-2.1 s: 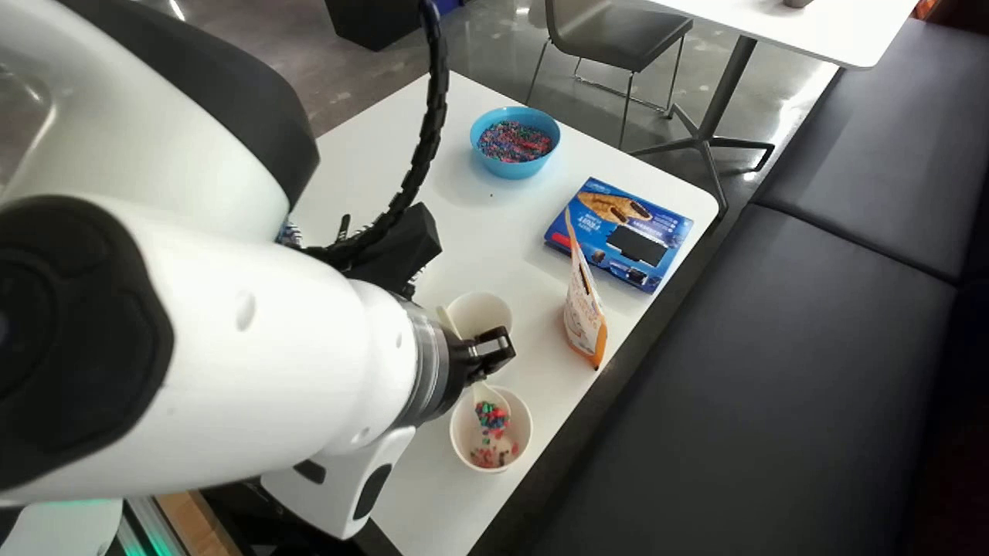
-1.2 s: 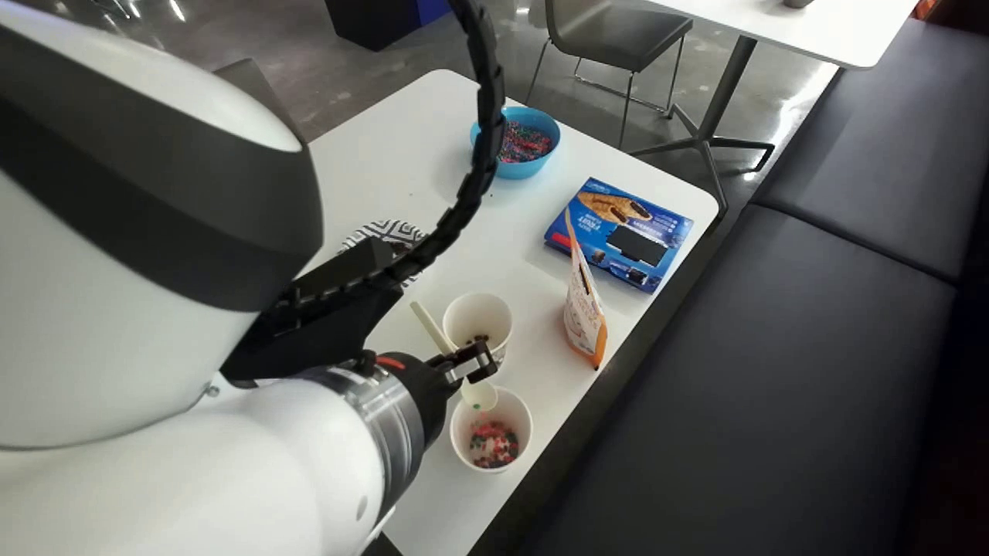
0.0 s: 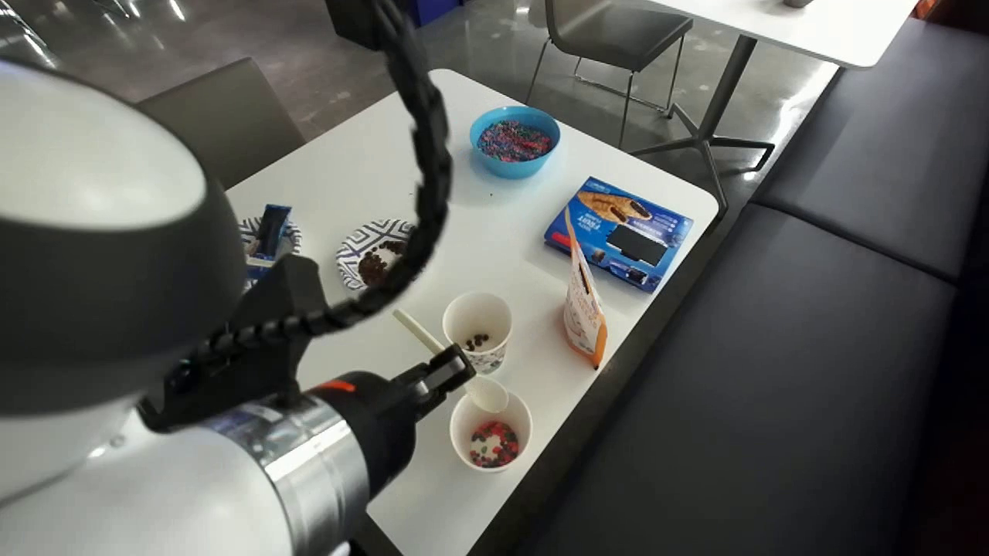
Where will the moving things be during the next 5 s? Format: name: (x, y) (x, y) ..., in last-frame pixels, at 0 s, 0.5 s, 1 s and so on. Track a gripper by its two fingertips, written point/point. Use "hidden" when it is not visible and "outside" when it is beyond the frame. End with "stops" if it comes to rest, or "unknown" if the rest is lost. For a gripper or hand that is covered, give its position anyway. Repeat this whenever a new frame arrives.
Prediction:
cream plastic spoon: (451, 363) (434, 253) (366, 170) (359, 169) (358, 184) (356, 200) (356, 210) (356, 221) (365, 229) (365, 240) (342, 238)
gripper: (449, 371)/(458, 364) (427, 251)/(433, 239) (357, 178)/(358, 168) (357, 178)/(358, 168) (356, 193)/(357, 184) (353, 207)/(354, 199) (360, 220)/(361, 212) (356, 229)/(357, 221) (363, 237)/(364, 229) (362, 246)/(368, 218) (332, 242)/(344, 189)

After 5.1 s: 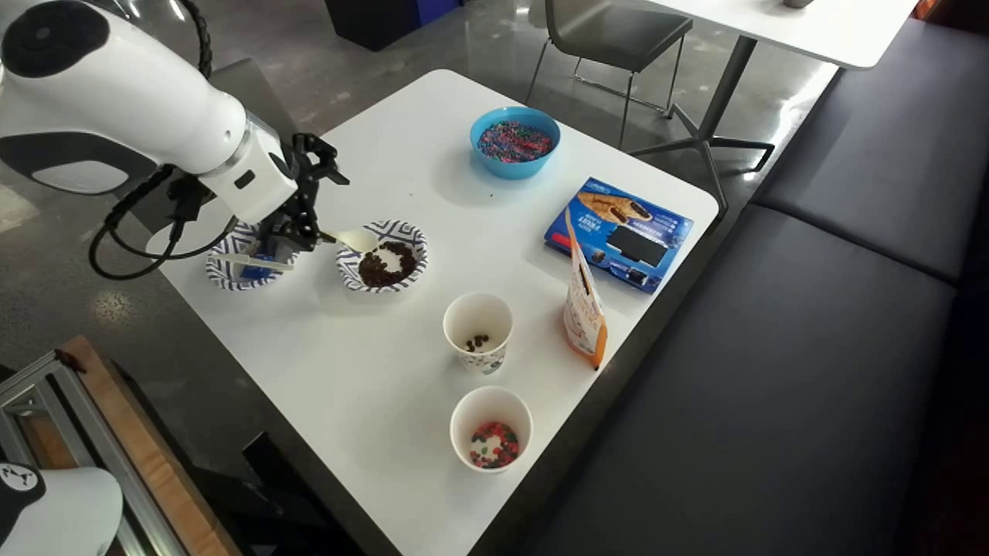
cream plastic spoon: (335, 236) (329, 225) (331, 230) (336, 247) (337, 252) (337, 251) (338, 257) (338, 262) (342, 266) (349, 267) (357, 269)
gripper: (331, 238)/(342, 185) (334, 234)/(344, 180) (328, 233)/(335, 179) (339, 249)/(340, 197) (338, 267)/(327, 223) (348, 249)/(329, 213) (352, 253)/(333, 219) (346, 264)/(330, 229) (343, 269)/(329, 232) (344, 271)/(330, 235) (350, 273)/(332, 240)

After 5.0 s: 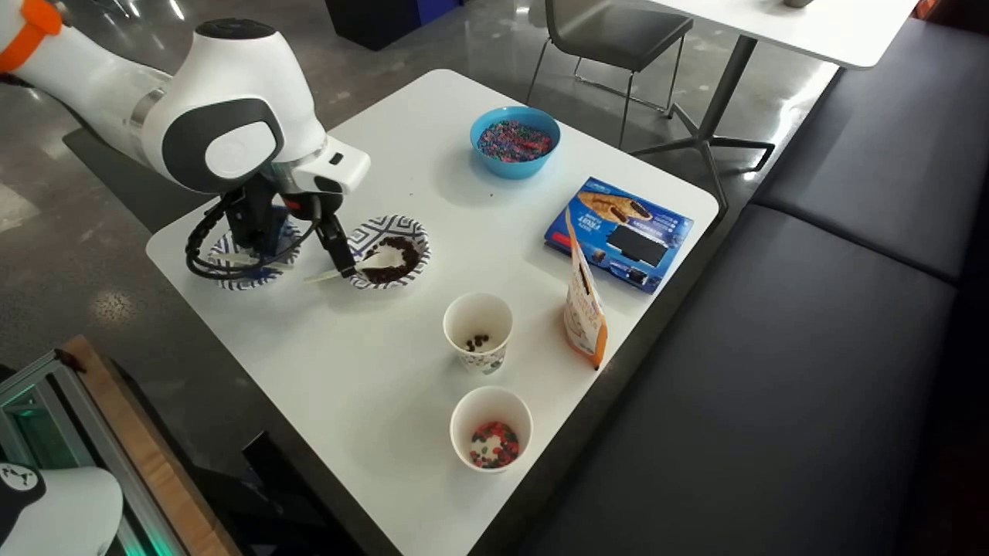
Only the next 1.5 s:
gripper: (350, 273)/(332, 240) (356, 250)/(335, 223) (338, 234)/(322, 209) (294, 191)/(284, 158)

